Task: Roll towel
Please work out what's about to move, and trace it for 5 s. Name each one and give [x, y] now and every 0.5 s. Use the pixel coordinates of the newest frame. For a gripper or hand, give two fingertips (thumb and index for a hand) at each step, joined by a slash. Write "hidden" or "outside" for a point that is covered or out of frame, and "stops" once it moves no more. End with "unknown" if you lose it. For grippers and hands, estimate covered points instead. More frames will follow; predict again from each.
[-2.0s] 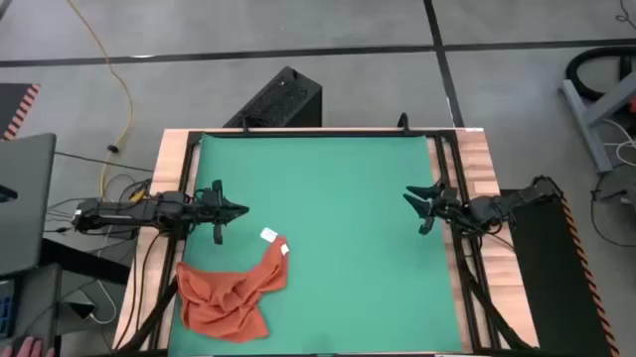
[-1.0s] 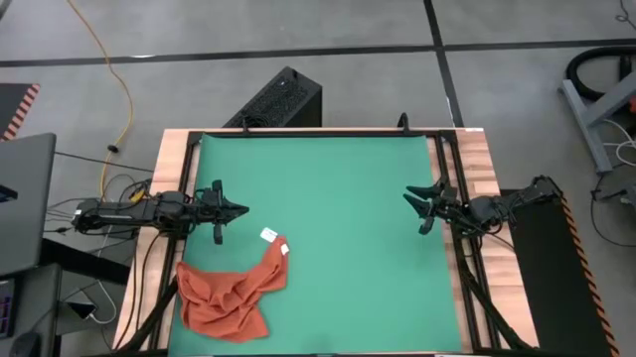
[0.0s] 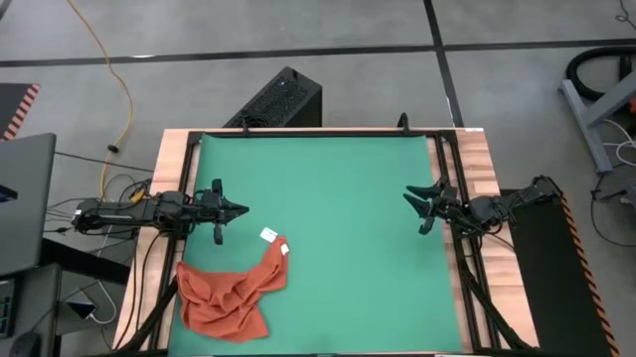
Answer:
orange towel: [231, 297] [231, 297] [231, 297] [231, 297] [231, 297] [231, 297] [231, 297] [230, 295] [238, 284] [262, 263] [271, 253]
robot's left gripper: [249, 209]/[249, 209] [243, 209]/[243, 210] [261, 226]/[261, 232] [251, 252]/[252, 258] [243, 273]/[245, 279] [241, 276]/[243, 282] [240, 277]/[242, 283] [239, 279]/[239, 279] [273, 228]/[273, 228] [295, 206]/[295, 206] [302, 192]/[302, 192]
robot's right gripper: [402, 195]/[405, 188] [402, 193]/[406, 185] [402, 193]/[406, 185] [402, 193]/[406, 185] [402, 193]/[406, 185] [402, 193]/[406, 185] [402, 193]/[406, 185] [402, 193]/[406, 185] [402, 194]/[405, 187] [393, 207]/[395, 198] [360, 224]/[362, 214]

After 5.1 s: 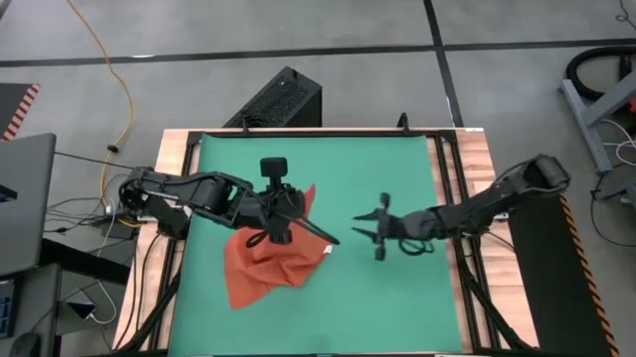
orange towel: [272, 252] [272, 253] [272, 253] [272, 253] [293, 231] [319, 204] [354, 159] [351, 131] [368, 148] [376, 158] [376, 158]
robot's left gripper: [302, 192]/[302, 192] [302, 197]/[302, 197] [302, 198]/[302, 198] [301, 195]/[301, 195] [293, 158]/[293, 158] [279, 116]/[279, 116] [279, 90]/[279, 90] [273, 87]/[273, 87] [268, 128]/[268, 128] [329, 173]/[330, 179] [348, 190]/[351, 200]
robot's right gripper: [350, 229]/[351, 219] [318, 242]/[315, 228] [303, 239]/[300, 226] [305, 241]/[305, 241] [325, 212]/[325, 212] [367, 163]/[367, 163] [395, 100]/[396, 99] [408, 91]/[409, 91] [403, 110]/[403, 109] [402, 110]/[402, 110] [405, 106]/[405, 106]

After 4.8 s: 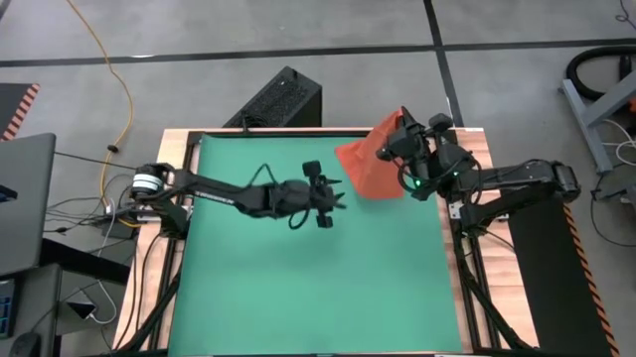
orange towel: [376, 158] [376, 157] [376, 157] [376, 157] [376, 157] [376, 157] [376, 157] [376, 156] [374, 161] [361, 173] [340, 201]
robot's left gripper: [341, 181]/[344, 191] [365, 195]/[367, 203] [371, 185]/[373, 191] [371, 187]/[371, 187] [357, 216]/[357, 216] [369, 211]/[369, 220] [365, 186]/[367, 195] [357, 168]/[359, 172] [357, 167]/[357, 167] [312, 171]/[312, 171] [278, 200]/[278, 200]
robot's right gripper: [404, 107]/[404, 107] [405, 105]/[405, 105] [404, 106]/[405, 105] [405, 106]/[405, 106] [405, 107]/[405, 107] [405, 108]/[405, 107] [405, 107]/[405, 107] [405, 106]/[406, 106] [407, 109]/[407, 109] [401, 128]/[402, 127] [389, 174]/[389, 174]

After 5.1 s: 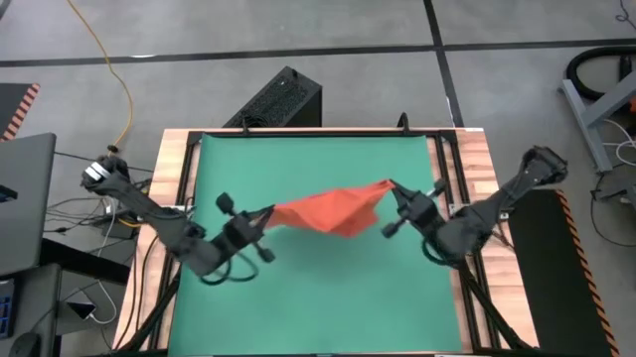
orange towel: [335, 208] [328, 220] [312, 213] [311, 216] [313, 214] [313, 214] [313, 213] [312, 213] [311, 212] [307, 212] [294, 210]
robot's left gripper: [273, 206]/[273, 206] [262, 191]/[262, 191] [252, 184]/[252, 184] [239, 175]/[240, 175] [262, 181]/[264, 184] [286, 198]/[286, 202] [284, 198]/[284, 201] [289, 193]/[288, 196] [288, 185]/[288, 185] [255, 159]/[255, 159] [244, 153]/[244, 153]
robot's right gripper: [392, 180]/[393, 180] [393, 152]/[394, 151] [359, 159]/[359, 159] [355, 163]/[358, 161] [354, 160]/[360, 156] [355, 159]/[361, 155] [355, 159]/[361, 155] [355, 159]/[361, 155] [357, 162]/[362, 158] [362, 159]/[367, 154] [344, 156]/[350, 146]

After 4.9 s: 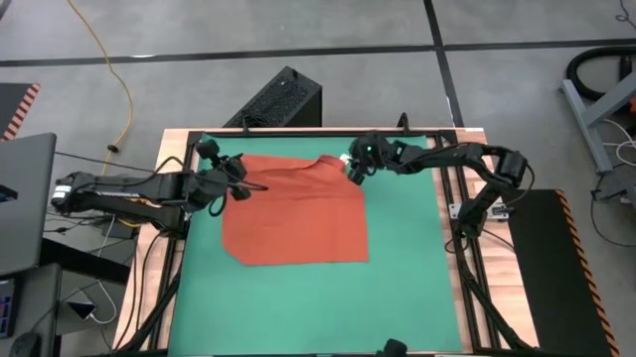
human hand: outside [381, 355]/[382, 348] [378, 355]/[377, 346] outside [377, 355]/[375, 346] [370, 355]/[368, 342] [364, 354]/[361, 338] outside outside outside outside
robot's left gripper: [244, 153]/[244, 153] [234, 154]/[234, 154] [235, 156]/[235, 156] [235, 156]/[235, 156] [235, 154]/[235, 154] [236, 155]/[236, 155] [236, 155]/[236, 155] [237, 156]/[237, 156] [233, 150]/[233, 150] [238, 157]/[238, 157] [241, 182]/[241, 182]
robot's right gripper: [347, 159]/[352, 149] [336, 160]/[340, 150] [332, 163]/[336, 152] [336, 160]/[336, 159] [334, 148]/[335, 145] [329, 162]/[332, 150] [324, 162]/[327, 153] [333, 147]/[333, 147] [354, 132]/[354, 132] [348, 153]/[348, 153] [349, 187]/[349, 187]

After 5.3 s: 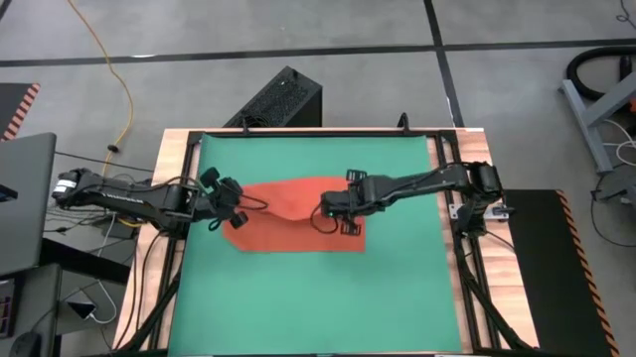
robot's left gripper: [246, 192]/[246, 192] [243, 209]/[243, 209] [238, 214]/[238, 214] [235, 218]/[236, 221] [233, 216]/[236, 222] [230, 196]/[233, 199] [242, 183]/[244, 187] [243, 188]/[244, 191] [241, 189]/[242, 191] [239, 191]/[239, 191] [244, 185]/[244, 185]
robot's right gripper: [347, 201]/[347, 201] [345, 213]/[345, 213] [347, 230]/[347, 229] [346, 240]/[346, 230] [345, 217]/[345, 204] [344, 204]/[344, 192] [344, 205]/[344, 193] [348, 206]/[347, 194] [348, 206]/[346, 194] [349, 197]/[348, 185] [358, 202]/[360, 192]

